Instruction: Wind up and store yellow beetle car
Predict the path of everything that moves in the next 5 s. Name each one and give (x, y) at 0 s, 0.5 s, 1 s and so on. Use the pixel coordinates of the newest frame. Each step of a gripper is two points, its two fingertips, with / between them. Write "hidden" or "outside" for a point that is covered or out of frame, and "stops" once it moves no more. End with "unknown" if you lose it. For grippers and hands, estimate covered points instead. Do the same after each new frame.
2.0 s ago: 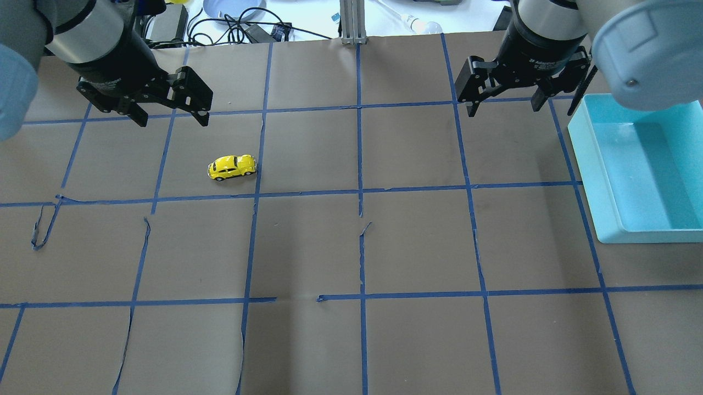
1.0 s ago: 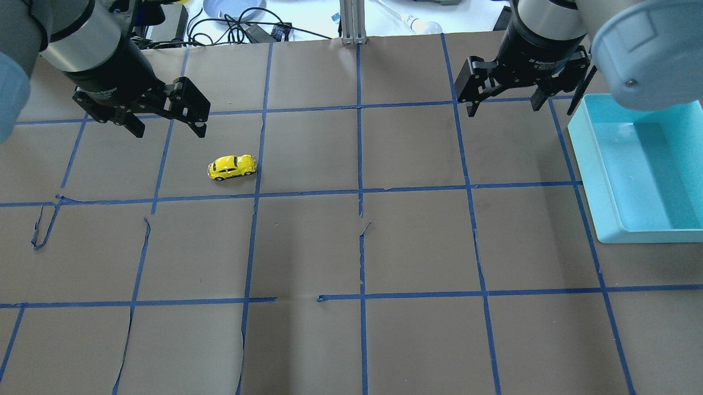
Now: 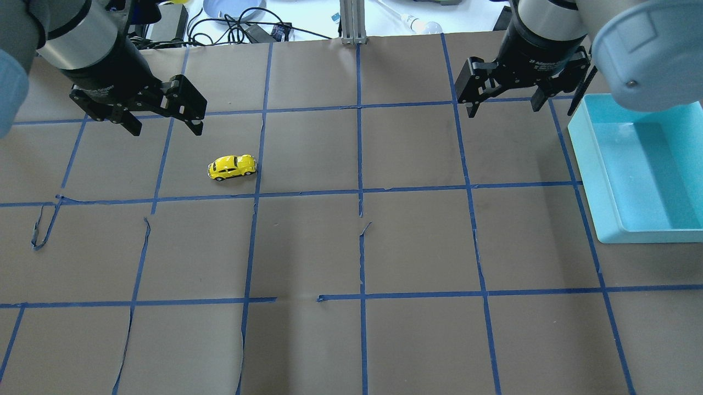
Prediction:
robot's left gripper: (143, 132)/(199, 130) (143, 133)/(200, 131) (146, 134)/(202, 133) (144, 132)/(199, 133) (157, 139)/(198, 158) (189, 136)/(203, 170) (210, 129)/(209, 165) (221, 136)/(220, 168) (225, 141)/(227, 171) (227, 151)/(230, 182) (228, 153)/(231, 179)

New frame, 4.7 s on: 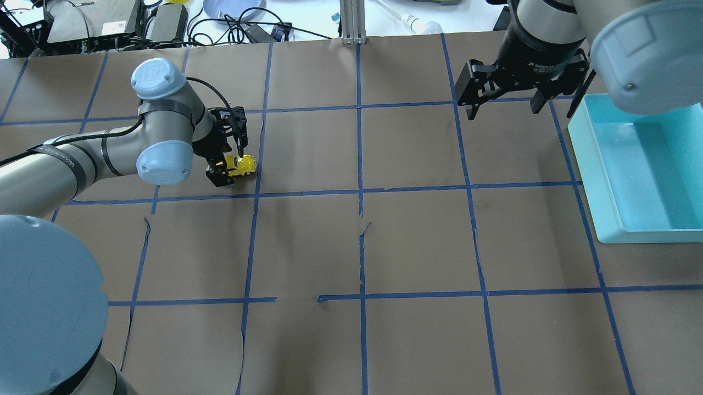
yellow toy beetle car: (232, 167) (232, 166) (232, 166) (223, 166) (211, 167) (199, 168) (188, 169) (178, 171) (172, 173) (178, 173) (270, 165)
robot's left gripper: (228, 152)/(230, 182) (229, 156)/(231, 175) (229, 157)/(230, 171) (223, 157)/(224, 172) (213, 158)/(212, 173) (198, 159)/(196, 174) (182, 162)/(180, 177) (172, 165)/(170, 180) (166, 166)/(163, 181) (162, 160)/(158, 185) (160, 153)/(156, 185)

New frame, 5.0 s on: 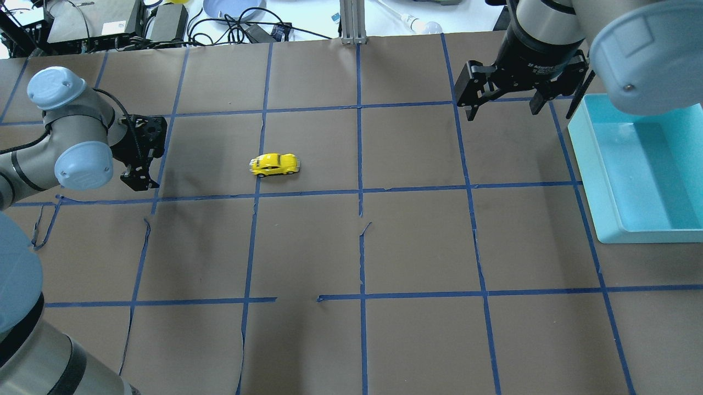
yellow toy beetle car: (275, 165) (412, 152) (543, 139) stops
robot's left gripper: (160, 152)/(156, 185) (181, 133)/(185, 166) (194, 116)/(211, 148) (172, 115)/(205, 143) (150, 127)/(201, 134) (165, 134)/(222, 131) (165, 135)/(222, 131) (155, 131)/(213, 126) (140, 124)/(199, 117) stops
robot's right gripper: (472, 115)/(531, 110) (472, 115)/(530, 110) (471, 115)/(530, 110) (471, 115)/(530, 110) (476, 116)/(531, 109) (487, 121)/(527, 101) (491, 130)/(513, 100) (518, 129)/(519, 95) (535, 134)/(527, 102) (549, 145)/(536, 115) (550, 148)/(538, 119)

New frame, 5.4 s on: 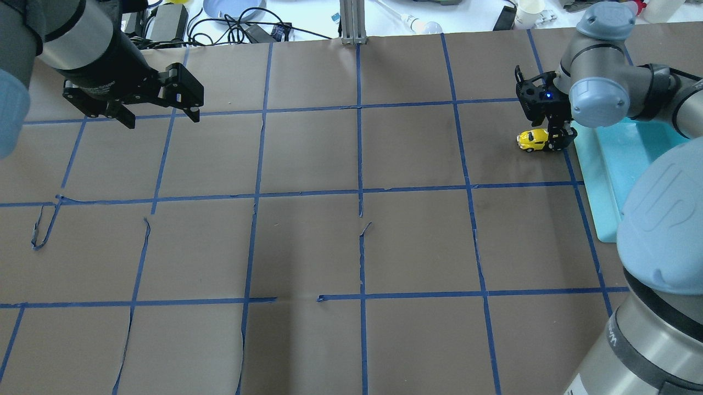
yellow toy beetle car: (542, 139) (544, 135) (555, 122) (571, 104) (609, 103) (653, 126) (658, 144) (652, 159) (645, 175) (640, 185) (640, 185)
robot's right gripper: (548, 149)/(537, 124) (545, 143)/(539, 130) (550, 122)/(545, 108) (562, 97)/(556, 83) (614, 101)/(607, 87) (669, 130)/(661, 115) (662, 151)/(654, 137) (653, 181)/(646, 166) (650, 186)/(642, 170) (675, 180)/(659, 143) outside

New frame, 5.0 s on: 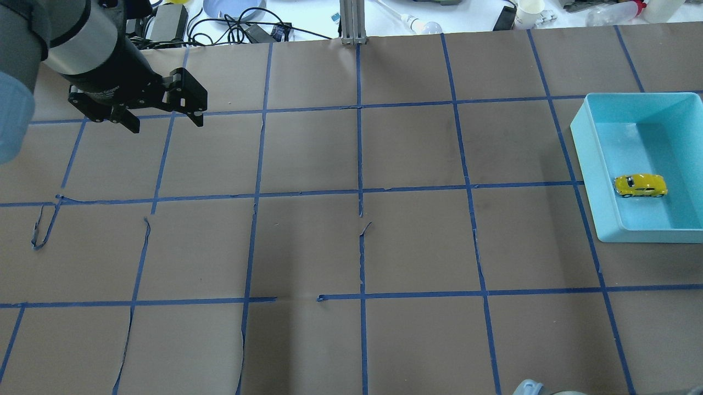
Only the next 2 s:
robot's right gripper: outside outside (615, 112)/(641, 73) (510, 102)/(558, 75) (484, 92)/(545, 85)

